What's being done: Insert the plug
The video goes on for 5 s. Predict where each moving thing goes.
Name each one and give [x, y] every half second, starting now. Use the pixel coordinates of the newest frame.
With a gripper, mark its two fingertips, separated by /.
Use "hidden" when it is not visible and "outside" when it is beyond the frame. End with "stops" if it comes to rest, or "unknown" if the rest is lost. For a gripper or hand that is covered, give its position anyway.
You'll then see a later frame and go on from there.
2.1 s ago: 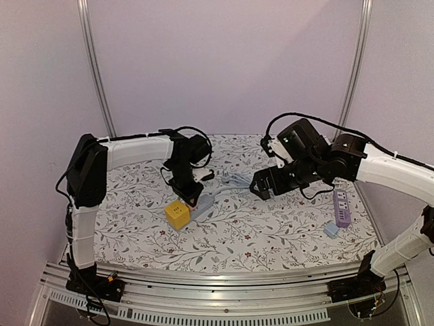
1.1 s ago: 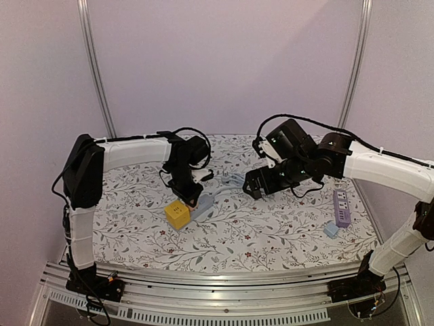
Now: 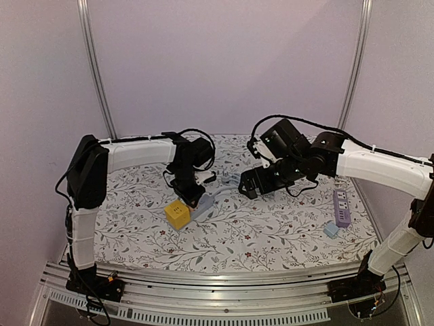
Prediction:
robot's left gripper: [188, 203]/[193, 208] [189, 202]/[194, 207] [178, 203]/[196, 219] [175, 181]/[195, 196] [155, 153]/[178, 170] [133, 135]/[162, 143] [114, 135]/[143, 134] [112, 143]/[141, 140] [112, 141]/[140, 139] [109, 136]/[137, 136] [108, 136]/[136, 136]
robot's right gripper: [240, 190]/[266, 181] [239, 192]/[265, 183] [240, 193]/[266, 183] [243, 191]/[269, 182] [245, 190]/[271, 181] [247, 189]/[274, 181] [260, 192]/[289, 187] [301, 189]/[327, 188] [327, 191]/[351, 194] [330, 200]/[353, 205] [332, 202]/[351, 207]

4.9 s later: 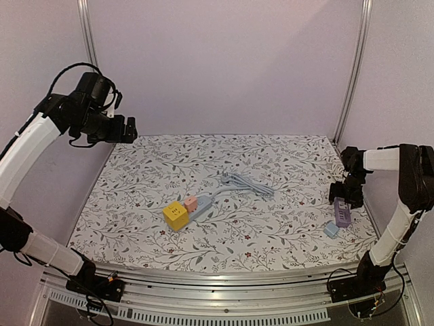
purple power strip: [342, 208] [341, 207] [340, 205] [329, 196] [307, 199] [286, 218] [266, 236] [261, 241] stops
robot's left gripper: [108, 136]/[136, 136] [107, 136]/[135, 136] [107, 136]/[135, 136] [107, 136]/[135, 135] [100, 148]/[128, 147] [115, 160]/[143, 158] [122, 158]/[151, 158] [122, 150]/[151, 147] [122, 149]/[151, 144] [127, 142]/[156, 140] [132, 141]/[160, 144]
robot's right gripper: [332, 203]/[351, 207] [335, 202]/[346, 204] [336, 199]/[348, 201] [335, 178]/[346, 181] [298, 188]/[311, 191] [266, 211]/[280, 214] [252, 232]/[267, 233] [247, 230]/[269, 230] [273, 203]/[300, 207] [308, 213]/[334, 225] [327, 214]/[351, 231]

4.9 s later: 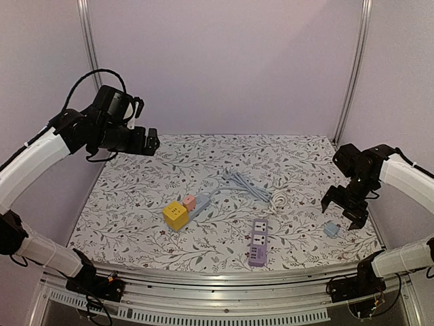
light blue plug adapter: [331, 230] [331, 230] [331, 230] [331, 229] [330, 227] [319, 207] [281, 186] [251, 178] [235, 181] [225, 182] [220, 180]
robot's left gripper: [130, 142]/[159, 144] [137, 139]/[164, 141] [142, 138]/[169, 139] [142, 140]/[169, 142] [142, 143]/[169, 144] [155, 150]/[178, 155] [169, 156]/[185, 171] [178, 166]/[186, 192] [194, 170]/[199, 198] [206, 165]/[212, 192] [209, 162]/[215, 185]
robot's right gripper: [325, 211]/[349, 228] [330, 225]/[350, 242] [329, 217]/[344, 233] [327, 222]/[339, 231] [327, 223]/[337, 231] [314, 204]/[324, 212] [276, 171]/[288, 178] [238, 175]/[251, 181] [225, 176]/[238, 181] [213, 176]/[226, 181] [208, 175]/[220, 181]

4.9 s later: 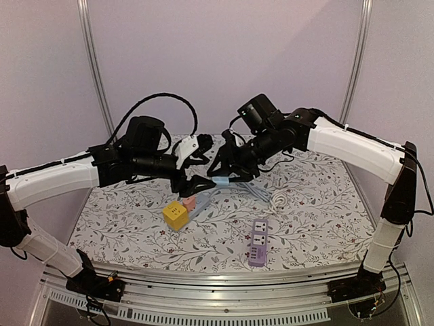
light blue plug adapter: [220, 181] [219, 179] [218, 178] [216, 175] [211, 162] [209, 149] [210, 152] [212, 161] [213, 162] stops
robot's left gripper: [209, 162]/[215, 185] [211, 166]/[216, 185] [213, 170]/[215, 183] [210, 166]/[213, 180] [204, 160]/[209, 173] [202, 143]/[208, 154] [205, 147]/[209, 160] [208, 154]/[210, 168] [208, 155]/[210, 169] stops
robot's right gripper: [208, 175]/[221, 181] [206, 174]/[219, 180] [205, 173]/[219, 180] [198, 170]/[224, 182] [215, 151]/[239, 166] [221, 153]/[238, 171] [216, 150]/[225, 166] [211, 159]/[218, 171] [209, 162]/[214, 173] stops

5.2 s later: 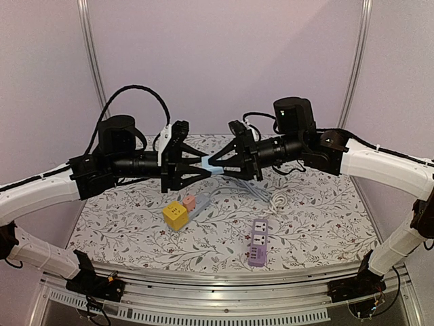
light blue plug adapter: [212, 166] [214, 170] [228, 183] [243, 196] [255, 213] [264, 232] [268, 235] [267, 236] [267, 236] [268, 237] [271, 238]
robot's left gripper: [208, 158]/[210, 173] [203, 149]/[212, 181] [190, 141]/[205, 169] [172, 145]/[192, 168] [167, 145]/[189, 167] [166, 145]/[189, 166] [166, 146]/[189, 167] [166, 146]/[189, 167] [164, 149]/[186, 170] stops
robot's right gripper: [209, 164]/[213, 171] [210, 168]/[215, 175] [234, 175]/[241, 180] [239, 190]/[247, 194] [248, 210]/[257, 213] [259, 231]/[267, 232] [264, 233]/[272, 234] [263, 234]/[271, 235] [262, 234]/[270, 235] [264, 234]/[272, 235] [267, 236]/[275, 237]

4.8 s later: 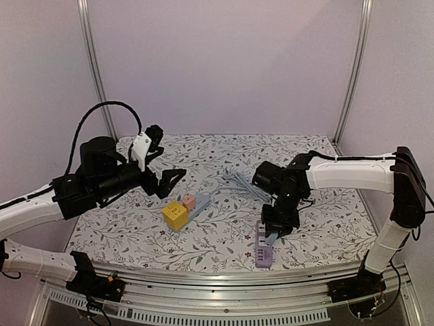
robot's left gripper: [163, 150]/[185, 171] [162, 152]/[184, 173] [158, 151]/[181, 171] [160, 139]/[183, 158] [158, 139]/[182, 157] [158, 139]/[182, 157] [158, 139]/[181, 157] [158, 139]/[181, 157] [159, 140]/[182, 158] [159, 140]/[182, 158] [148, 137]/[172, 157]
robot's right gripper: [268, 235]/[276, 236] [266, 236]/[274, 237] [266, 237]/[274, 238] [264, 236]/[273, 236] [264, 237]/[272, 237] [264, 241]/[272, 242] [264, 241]/[272, 242] [263, 241]/[272, 241] [254, 238]/[271, 239] [238, 204]/[270, 207] [226, 154]/[257, 161]

